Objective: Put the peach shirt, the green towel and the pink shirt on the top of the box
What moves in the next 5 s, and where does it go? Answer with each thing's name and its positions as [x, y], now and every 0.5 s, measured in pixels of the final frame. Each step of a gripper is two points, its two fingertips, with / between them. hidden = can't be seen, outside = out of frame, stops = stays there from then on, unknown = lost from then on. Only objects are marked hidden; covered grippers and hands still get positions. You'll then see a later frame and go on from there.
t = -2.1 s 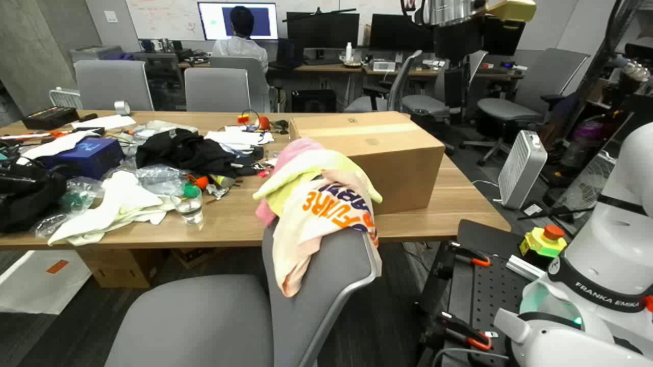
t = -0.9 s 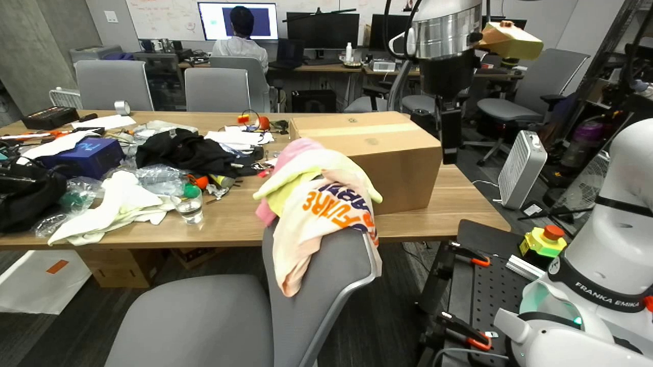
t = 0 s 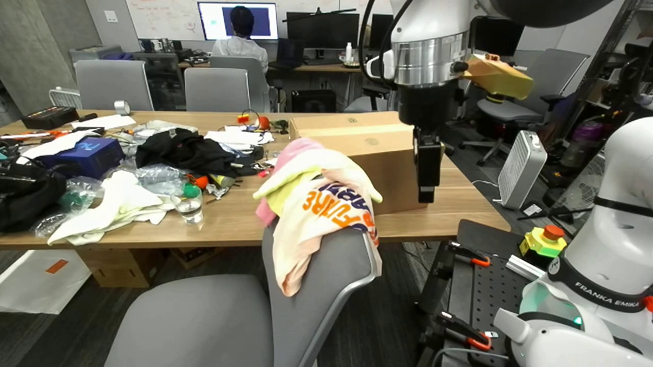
peach shirt: [323, 220] [323, 220] [323, 220] [323, 220] [323, 220] [323, 220] [323, 219] [324, 218] [332, 213] [328, 169] [323, 118]
gripper: [422, 170]/[426, 199] [402, 190]/[405, 224] [377, 192]/[377, 230] [360, 183]/[357, 223] [355, 175]/[349, 215] [359, 177]/[352, 217] [357, 187]/[352, 215] [354, 199]/[353, 205] [351, 189]/[350, 193] [338, 108]/[336, 111] [329, 1]/[326, 4]

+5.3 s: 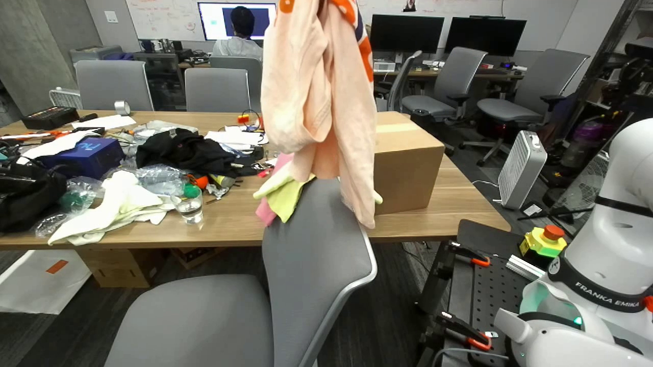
peach shirt: [320, 92] [324, 71] [348, 57] [364, 50] [374, 54] [369, 84] [363, 114] [360, 129] stops
gripper: outside outside outside outside outside outside/[363, 5] outside outside outside/[365, 25] [354, 44]/[349, 74] [344, 79]/[339, 109]

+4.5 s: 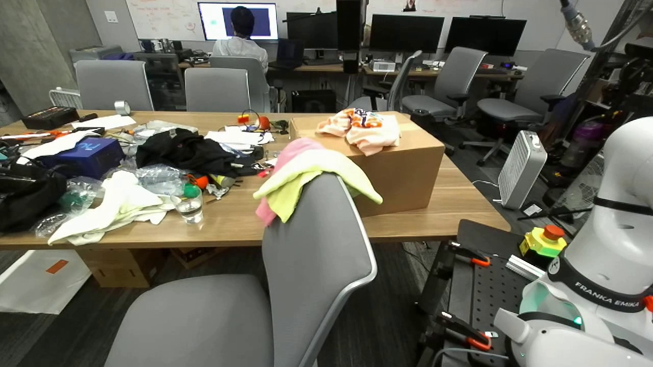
green towel: [313, 179] [313, 179] [313, 179] [313, 179] [313, 179] [313, 179] [314, 180] [314, 180] [315, 180] [315, 180] [298, 146]
gripper: [356, 41]/[351, 72] [345, 77]/[339, 107] [344, 114]/[339, 144] [343, 140]/[337, 173] [334, 150]/[325, 182] [329, 152]/[317, 184] [329, 153]/[315, 186] [325, 163]/[316, 183] [320, 172]/[320, 173] [318, 167]/[318, 167] [306, 105]/[306, 105]

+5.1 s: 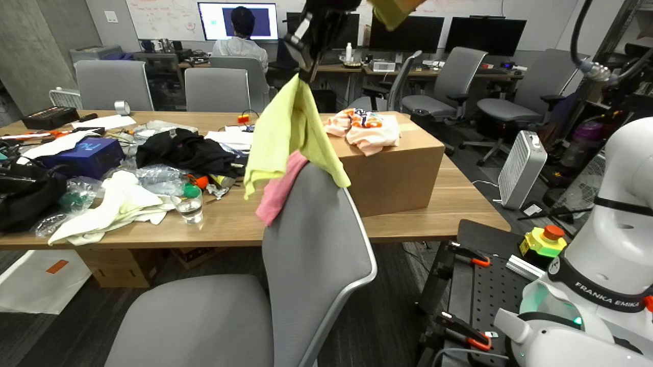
green towel: [292, 135] [305, 70] [319, 54] [338, 45] [362, 40] [367, 66] [373, 125] stops
gripper: [305, 75]/[305, 75] outside outside outside outside outside outside outside outside/[318, 14] [341, 63]/[317, 90] [336, 99]/[317, 128]

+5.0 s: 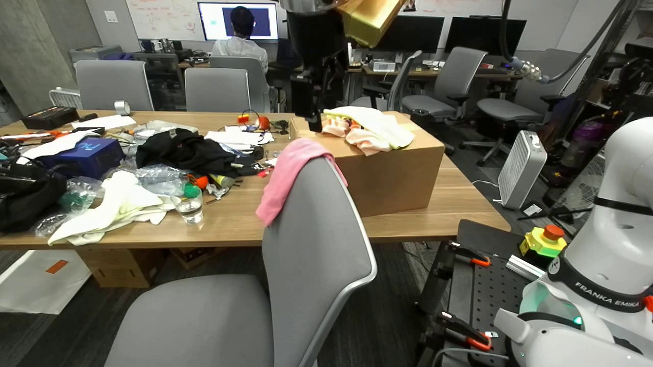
gripper: [336, 99]/[317, 128] [325, 107]/[307, 139] [324, 121]/[305, 152] [323, 132]/[304, 162] [319, 130]/[299, 157] [313, 135]/[292, 161] [310, 135]/[288, 159] [312, 136]/[290, 159] [313, 138]/[292, 161] [307, 145]/[296, 157] [301, 147]/[298, 150]

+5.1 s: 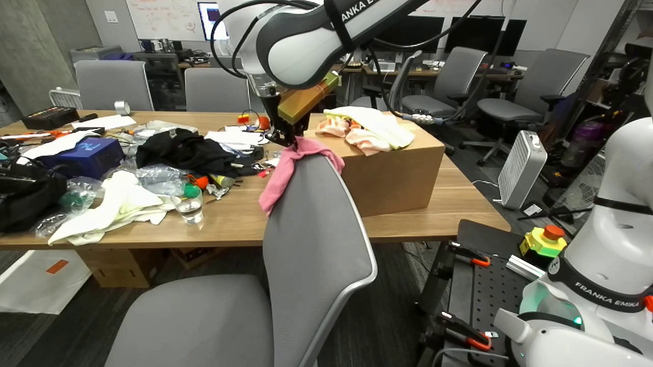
pink shirt: [296, 168] [301, 157] [312, 127] [322, 86] [333, 65] [354, 56] [358, 71] [352, 99] [347, 126] [346, 134] [346, 134]
gripper: [301, 147]/[298, 150] [301, 139]/[299, 142] [308, 103]/[304, 106] [317, 48]/[313, 50] [330, 31]/[326, 33] [357, 20]/[354, 22] [369, 20]/[358, 23] [375, 13]/[347, 25] outside/[376, 15] [444, 8]/[426, 24] [446, 46]/[431, 51]

